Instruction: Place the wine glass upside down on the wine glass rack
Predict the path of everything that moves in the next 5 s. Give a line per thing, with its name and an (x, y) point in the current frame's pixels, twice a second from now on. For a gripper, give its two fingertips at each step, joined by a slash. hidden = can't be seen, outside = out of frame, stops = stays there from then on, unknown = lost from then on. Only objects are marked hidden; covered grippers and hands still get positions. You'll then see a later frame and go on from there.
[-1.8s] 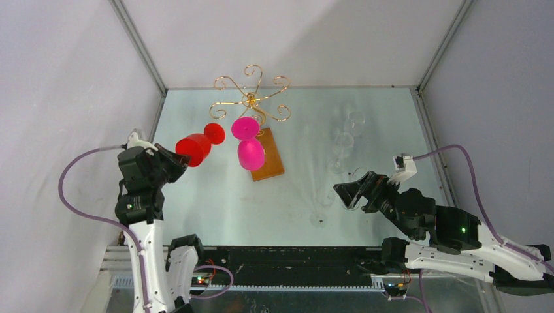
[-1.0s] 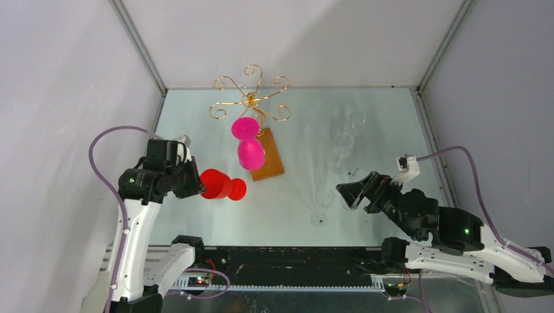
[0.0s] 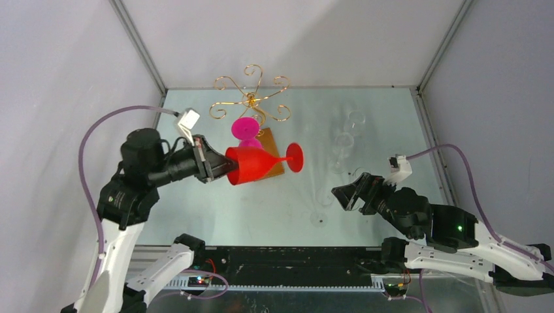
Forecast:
red wine glass: (260, 163) (248, 128) (243, 118) (240, 115) (238, 113) (239, 117) (236, 118) (240, 118) (267, 120) (283, 149) (282, 179)
robot's left gripper: (240, 165)/(240, 165) (224, 124)/(224, 124) (225, 113)/(225, 113) (223, 113)/(223, 113) (215, 114)/(215, 114) (217, 119)/(217, 119) (215, 120)/(216, 121) (207, 115)/(235, 144) (211, 132)/(236, 162) (209, 154)/(232, 177) (212, 175)/(234, 181)
robot's right gripper: (333, 189)/(355, 190) (326, 189)/(346, 184) (304, 175)/(321, 167) (271, 140)/(285, 134) (264, 102)/(275, 105) (250, 94)/(254, 100) (251, 95)/(251, 95) (255, 93)/(256, 94) (285, 94)/(285, 94) (293, 125)/(293, 125) (276, 167)/(277, 166)

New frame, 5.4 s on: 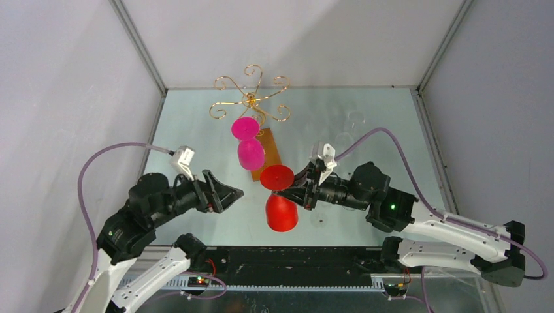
red wine glass: (280, 200) (279, 207) (278, 213) (275, 214) (272, 214) (270, 217) (269, 217) (267, 210) (266, 208) stops
robot's left gripper: (225, 189)/(243, 191) (246, 203)/(255, 200) (253, 201)/(257, 197) (257, 203)/(258, 201) stops
robot's right gripper: (273, 187)/(273, 187) (274, 200)/(275, 199) (272, 210)/(272, 210) (270, 212)/(270, 211) (266, 211)/(266, 211) (265, 219)/(265, 218) (263, 217)/(264, 216) (263, 207)/(263, 206) (260, 206)/(261, 205) (259, 210)/(262, 199) (257, 224)/(265, 194)

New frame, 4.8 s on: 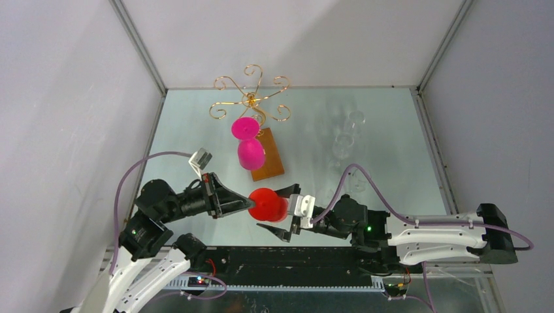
red wine glass: (268, 205) (262, 203) (256, 200) (249, 199) (238, 184) (226, 168) (215, 153) (211, 142) (214, 140) (218, 138) (222, 136)
robot's left gripper: (256, 202)/(256, 202) (258, 200)/(258, 200) (257, 196)/(257, 196) (242, 193)/(242, 193) (231, 183)/(231, 183) (217, 167)/(217, 167) (209, 152)/(209, 152) (201, 137)/(201, 137) (197, 131)/(197, 131) (207, 129)/(207, 129) (212, 120)/(212, 120)
robot's right gripper: (257, 222)/(264, 193) (261, 230)/(268, 195) (270, 228)/(279, 195) (274, 227)/(285, 195) (284, 224)/(297, 193) (286, 223)/(299, 192) (285, 223)/(298, 193) (285, 225)/(298, 196) (285, 227)/(298, 198) (287, 230)/(300, 201) (289, 230)/(302, 202)

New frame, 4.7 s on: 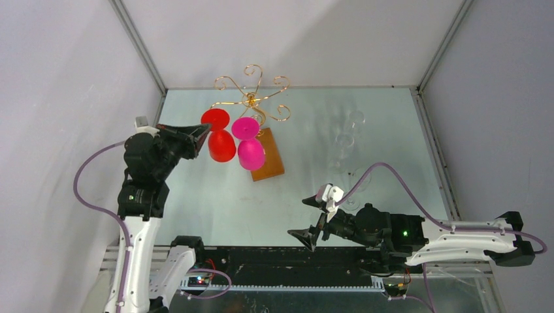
red wine glass: (220, 137) (223, 134) (227, 130) (229, 126) (227, 119) (223, 118) (217, 118) (219, 124) (222, 129) (224, 130) (226, 131)
robot's left gripper: (209, 124)/(209, 124) (215, 118)/(215, 118) (217, 114)/(217, 114) (219, 110)/(219, 110) (218, 105)/(218, 105) (213, 104)/(213, 104) (205, 103)/(205, 103) (209, 114)/(209, 114) (213, 116)/(213, 116) (214, 117)/(214, 115) (213, 124)/(213, 111)

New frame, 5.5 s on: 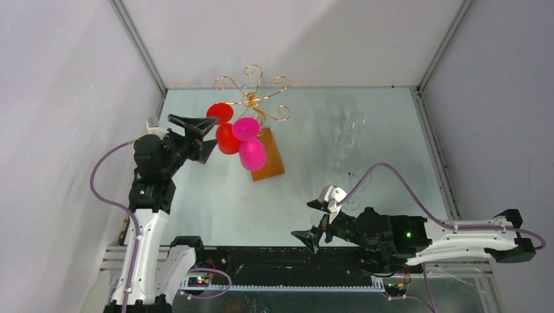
robot's left gripper: (216, 139)/(217, 119) (219, 151)/(222, 133) (208, 164)/(220, 150) (201, 174)/(220, 165) (202, 184)/(223, 177) stops
robot's right gripper: (292, 231)/(306, 204) (293, 230)/(308, 204) (296, 226)/(314, 204) (314, 204)/(339, 196) (318, 201)/(343, 194) (334, 190)/(358, 190) (330, 196)/(355, 198) (331, 199)/(347, 200) (331, 198)/(342, 197) (334, 200)/(342, 200) (339, 202)/(345, 201)

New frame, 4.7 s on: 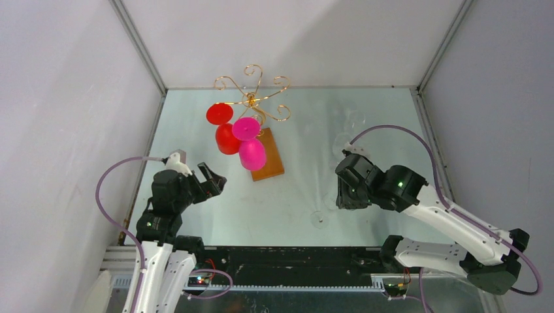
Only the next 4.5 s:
clear champagne flute: (325, 207) (326, 209) (326, 210) (323, 208) (325, 192) (328, 174) (330, 156) (325, 132) (300, 112) (275, 108)
robot's left gripper: (203, 186)/(224, 179) (203, 186)/(224, 179) (203, 186)/(224, 179) (203, 186)/(224, 179) (203, 186)/(224, 179) (200, 183)/(221, 176) (196, 166)/(218, 162) (193, 149)/(211, 152) (214, 138)/(220, 137) (234, 133)/(232, 133)
robot's right gripper: (338, 202)/(345, 202) (339, 204)/(344, 204) (338, 206)/(341, 205) (339, 203)/(339, 203) (349, 191)/(349, 191) (356, 180)/(356, 180) (366, 162)/(366, 162) (351, 133)/(351, 133) (330, 122)/(330, 122) (300, 130)/(300, 130)

